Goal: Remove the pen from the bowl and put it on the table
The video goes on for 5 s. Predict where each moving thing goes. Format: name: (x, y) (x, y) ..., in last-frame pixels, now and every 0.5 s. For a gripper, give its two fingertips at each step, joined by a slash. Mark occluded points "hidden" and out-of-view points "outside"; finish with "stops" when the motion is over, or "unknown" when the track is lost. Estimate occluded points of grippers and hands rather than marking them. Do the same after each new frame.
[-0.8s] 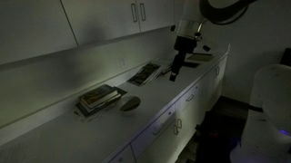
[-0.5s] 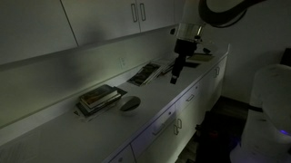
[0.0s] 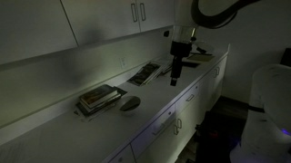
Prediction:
dark pen: (131, 107) (131, 107) (131, 107) (131, 107) (131, 107) (130, 108) (129, 108) (128, 106) (124, 111) (119, 118) (115, 125)
gripper: (172, 77)/(172, 85) (152, 78)/(156, 87) (137, 86)/(141, 93) (129, 93)/(132, 100) (129, 100)/(133, 106) (127, 105)/(132, 111) (128, 109)/(130, 112) (126, 109)/(126, 109) (126, 99)/(126, 100) (114, 112)/(115, 113) (113, 127)/(114, 128)

